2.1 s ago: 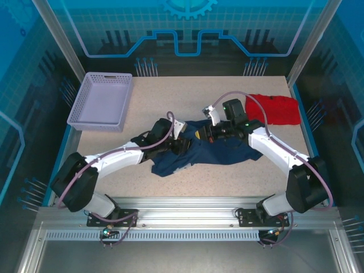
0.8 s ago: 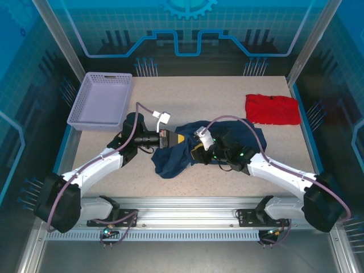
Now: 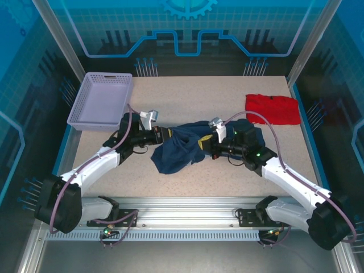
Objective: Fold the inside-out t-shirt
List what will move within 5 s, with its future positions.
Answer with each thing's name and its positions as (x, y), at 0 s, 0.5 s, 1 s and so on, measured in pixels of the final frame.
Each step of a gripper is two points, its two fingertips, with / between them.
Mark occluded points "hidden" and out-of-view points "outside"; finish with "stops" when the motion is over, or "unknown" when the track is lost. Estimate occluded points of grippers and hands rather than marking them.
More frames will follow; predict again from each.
robot's left gripper: (170, 133)/(171, 133) (164, 139)/(173, 140) (180, 142)/(187, 143) (185, 139)/(185, 139) (182, 129)/(182, 129) (182, 133)/(183, 133) (179, 132)/(179, 132) (160, 133)/(168, 135) (174, 140)/(183, 145) (183, 134)/(183, 134) (187, 141)/(187, 141)
robot's right gripper: (199, 142)/(199, 142) (196, 144)/(196, 144) (197, 143)/(197, 143) (202, 144)/(202, 144) (209, 148)/(213, 145) (196, 146)/(203, 138) (190, 139)/(190, 139) (190, 134)/(190, 134) (191, 133)/(191, 133) (194, 132)/(194, 131) (203, 128)/(207, 126)

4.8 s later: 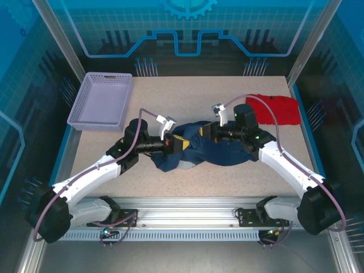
robot's left gripper: (188, 142)/(188, 143) (186, 140)/(186, 140) (186, 139)/(186, 140) (185, 139)/(185, 139) (185, 141)/(185, 141) (183, 141)/(184, 142) (172, 135)/(179, 143) (184, 139)/(186, 141) (185, 135)/(185, 135) (184, 136)/(184, 136) (174, 144)/(174, 144)
robot's right gripper: (200, 130)/(201, 129) (205, 138)/(210, 133) (192, 146)/(195, 141) (193, 143)/(193, 143) (191, 144)/(192, 142) (190, 142)/(190, 141) (189, 137)/(189, 137) (190, 138)/(190, 138) (195, 155)/(201, 147) (199, 149)/(200, 147) (210, 144)/(210, 144)

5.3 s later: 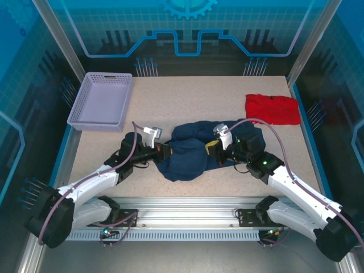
navy blue t-shirt: (205, 148) (205, 148) (205, 148) (206, 150) (206, 151) (206, 151) (202, 129) (194, 125) (191, 133) (190, 133) (193, 136)
robot's left gripper: (173, 148)/(173, 148) (174, 149)/(174, 149) (177, 151)/(177, 151) (177, 168)/(184, 169) (163, 139)/(174, 136) (175, 142)/(182, 140) (177, 124)/(178, 124) (181, 138)/(187, 141) (161, 144)/(173, 144) (175, 156)/(183, 157) (177, 152)/(177, 152)
robot's right gripper: (207, 146)/(207, 146) (211, 142)/(211, 142) (212, 143)/(212, 143) (218, 159)/(224, 158) (206, 124)/(217, 121) (205, 128)/(212, 125) (210, 106)/(210, 106) (223, 125)/(230, 123) (197, 144)/(208, 139) (202, 136)/(203, 136) (223, 140)/(226, 140)

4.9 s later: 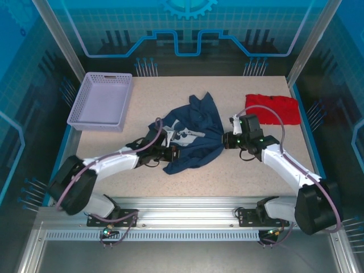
navy blue t-shirt: (192, 135) (194, 137) (193, 136) (192, 135) (192, 135) (192, 135) (192, 135) (191, 135) (191, 140) (191, 143) (192, 143)
robot's left gripper: (177, 154)/(178, 154) (178, 152)/(178, 152) (170, 146)/(170, 146) (167, 146)/(175, 149) (183, 151)/(192, 154) (194, 145)/(194, 145) (189, 144)/(189, 144) (188, 144)/(188, 144) (172, 141)/(172, 141) (171, 144)/(179, 148) (191, 146)/(191, 146)
robot's right gripper: (224, 138)/(225, 138) (199, 157)/(210, 147) (198, 143)/(198, 143) (198, 140)/(198, 140) (199, 136)/(199, 136) (205, 135)/(208, 135) (204, 151)/(211, 146) (194, 150)/(198, 148) (197, 143)/(198, 143) (196, 145)/(196, 145) (202, 142)/(202, 142)

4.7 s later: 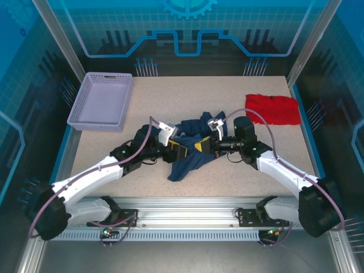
robot's left gripper: (179, 146)/(187, 150) (187, 137)/(187, 137) (186, 136)/(186, 136) (186, 136)/(186, 136) (177, 136)/(182, 136) (178, 146)/(187, 150) (183, 144)/(183, 144) (183, 146)/(183, 147) (182, 147)/(182, 147) (177, 146)/(178, 147) (171, 143)/(183, 152)
robot's right gripper: (196, 145)/(196, 145) (207, 137)/(213, 134) (193, 152)/(198, 145) (188, 151)/(191, 146) (192, 143)/(192, 143) (186, 131)/(186, 131) (197, 125)/(198, 125) (197, 141)/(202, 137) (193, 136)/(193, 136) (202, 130)/(202, 130) (201, 131)/(201, 131)

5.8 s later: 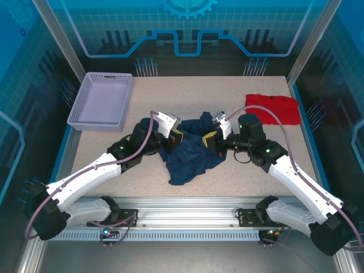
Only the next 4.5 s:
robot's left gripper: (182, 134)/(182, 134) (187, 137)/(187, 137) (187, 138)/(188, 138) (173, 134)/(180, 138) (171, 134)/(179, 137) (179, 145)/(179, 145) (175, 141)/(176, 142) (167, 146)/(173, 148) (180, 150)/(184, 151) (181, 142)/(186, 143)
robot's right gripper: (204, 139)/(204, 139) (197, 147)/(201, 139) (193, 139)/(193, 139) (186, 130)/(186, 130) (182, 129)/(182, 129) (194, 126)/(194, 126) (200, 129)/(200, 129) (195, 128)/(195, 128) (197, 125)/(197, 125) (198, 125)/(198, 125)

